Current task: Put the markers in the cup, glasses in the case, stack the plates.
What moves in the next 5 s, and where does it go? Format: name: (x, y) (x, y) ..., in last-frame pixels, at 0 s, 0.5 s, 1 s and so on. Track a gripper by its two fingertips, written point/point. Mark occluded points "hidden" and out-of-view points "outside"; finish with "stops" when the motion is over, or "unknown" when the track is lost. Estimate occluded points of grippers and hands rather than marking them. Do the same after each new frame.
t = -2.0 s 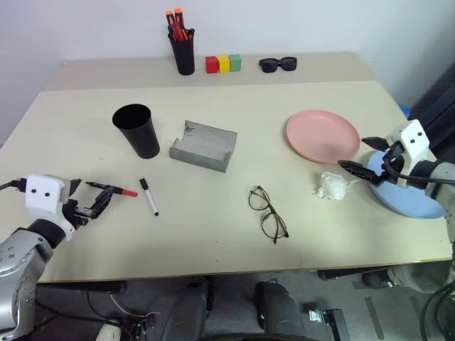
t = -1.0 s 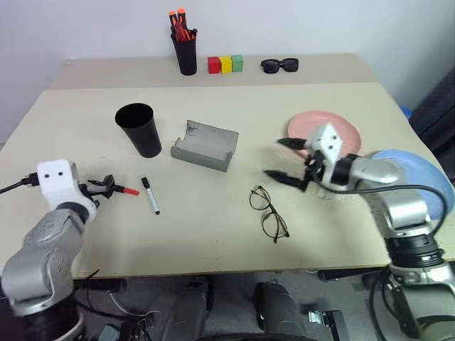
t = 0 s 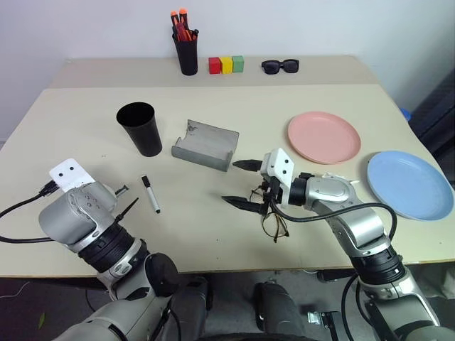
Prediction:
black marker with red cap: hidden (65, 77) (124, 72) (134, 104) (130, 104) (132, 104) (131, 102) (127, 105) (124, 123) (120, 138) (120, 140)
left gripper: (101, 189)/(105, 189) (68, 80)/(73, 80) (125, 77)/(130, 78) (112, 94)/(137, 93) (109, 94)/(134, 92) (127, 100)/(141, 103) (126, 99)/(139, 102) (126, 101)/(136, 107) (121, 91)/(133, 97) (84, 77)/(98, 79) (67, 99)/(87, 103)
right gripper: (232, 163)/(221, 197) (228, 142)/(210, 172) (231, 117)/(208, 140) stops

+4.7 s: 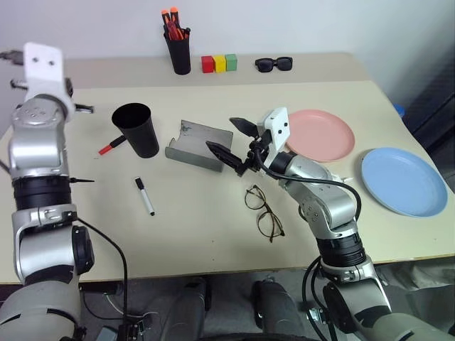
black marker with red cap: (119, 141) (121, 140) (117, 138) (102, 140) (105, 154) (129, 168) (131, 168) (131, 154) (130, 134) (129, 113) (128, 112)
left gripper: (50, 77)/(69, 78) (79, 114)/(100, 119) (99, 140)/(114, 145) (96, 149)/(103, 150) (85, 163)/(103, 164) (93, 169)/(123, 171) (118, 166)/(133, 164) (123, 148)/(134, 145) (116, 117)/(134, 114) (109, 86)/(135, 83) (102, 83)/(139, 79)
right gripper: (229, 118)/(205, 141) (229, 119)/(205, 142) (229, 119)/(206, 142) (231, 120)/(207, 143) (225, 128)/(204, 154) (212, 146)/(197, 178) (210, 155)/(197, 188) (216, 146)/(200, 177) (224, 131)/(205, 159) (232, 117)/(209, 141) (232, 113)/(209, 137)

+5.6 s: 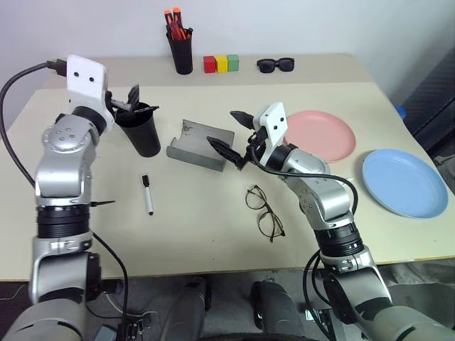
black marker with red cap: (128, 114) (128, 114) (124, 114) (117, 110) (108, 94) (100, 74) (96, 68) (107, 85) (119, 97) (131, 127) (131, 127)
left gripper: (103, 86)/(138, 85) (115, 96)/(142, 110) (123, 104)/(139, 118) (124, 107)/(134, 115) (119, 95)/(126, 101) (109, 72)/(116, 74) (101, 62)/(110, 61) (104, 69)/(118, 67) (101, 66)/(128, 63) (56, 79)/(94, 72) (81, 129)/(118, 139)
right gripper: (230, 112)/(206, 136) (230, 116)/(206, 139) (230, 117)/(207, 140) (231, 117)/(207, 140) (231, 117)/(207, 141) (230, 117)/(207, 141) (229, 117)/(206, 142) (227, 118)/(204, 143) (227, 118)/(205, 143) (234, 120)/(213, 146) (239, 133)/(223, 163)

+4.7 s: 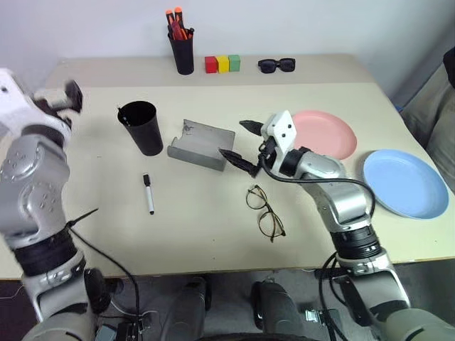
white marker with black cap: (149, 195) (149, 195) (125, 176) (70, 40) (127, 65) (146, 129) stops
grey glasses case: (203, 146) (203, 146) (203, 146) (203, 146) (203, 146) (203, 146) (203, 146) (203, 146) (203, 148) (204, 161) (199, 178)
left gripper: (30, 89)/(73, 81) (116, 156)/(148, 178) (113, 157)/(123, 161) (63, 27)/(70, 26) (122, 50)/(128, 50) (103, 57)/(146, 55) (137, 93)/(167, 101) (171, 129)/(189, 148) (193, 156)/(201, 169) (200, 176)/(204, 183) (197, 179)/(201, 191)
right gripper: (239, 122)/(218, 148) (239, 140)/(227, 172) (236, 139)/(223, 171) (230, 117)/(212, 147) (230, 122)/(210, 150) (230, 121)/(211, 150) (243, 138)/(228, 169) (255, 155)/(244, 188) (263, 160)/(254, 194) (267, 164)/(257, 197) (274, 178)/(264, 204)

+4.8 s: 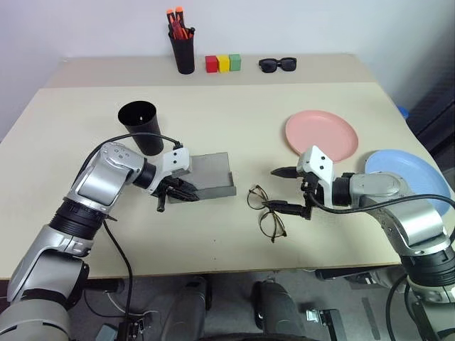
grey glasses case: (200, 178) (198, 179) (202, 178) (205, 178) (201, 179) (200, 180) (199, 181) (199, 182) (201, 186) (203, 192) (204, 194)
tortoiseshell eyeglasses: (267, 213) (267, 213) (269, 213) (270, 213) (224, 183) (204, 174) (202, 180) (201, 187) (201, 190) (203, 190) hidden
left gripper: (196, 190)/(200, 198) (198, 163)/(203, 180) (187, 185)/(195, 201) (177, 206)/(187, 222) (155, 203)/(167, 215) (153, 195)/(163, 204) (168, 171)/(176, 177) (184, 147)/(188, 150) (189, 149)/(192, 151) (190, 174)/(193, 176) (208, 181)/(211, 183)
right gripper: (270, 173)/(262, 203) (280, 186)/(267, 205) (273, 195)/(266, 206) (269, 202)/(266, 207) (223, 178)/(221, 182) (210, 166)/(208, 174) (227, 164)/(222, 179) (244, 162)/(237, 185) (262, 157)/(251, 181) (283, 148)/(268, 169) (304, 144)/(293, 155)

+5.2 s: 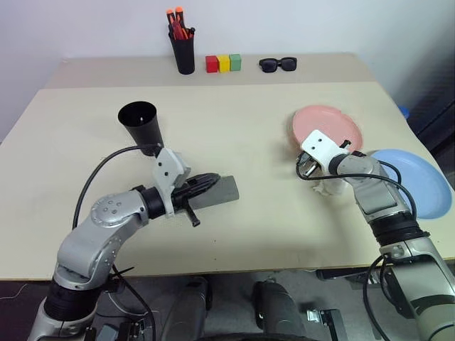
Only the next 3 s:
white marker with black cap: (144, 131) (154, 131) stops
black plastic cup: (141, 127) (151, 127) stops
pink plate: (328, 132) (380, 114) (409, 174) (417, 187) stops
left gripper: (217, 174)/(220, 176) (252, 174)/(255, 177) (261, 188)/(264, 191) (258, 188)/(261, 191) (233, 185)/(236, 187) (191, 180)/(195, 181) (150, 174)/(154, 175)
right gripper: (309, 146)/(302, 152) (355, 134)/(347, 141) (384, 163)/(364, 182) (353, 179)/(337, 190) (335, 171)/(323, 179) (325, 152)/(310, 164) (316, 132)/(297, 149)

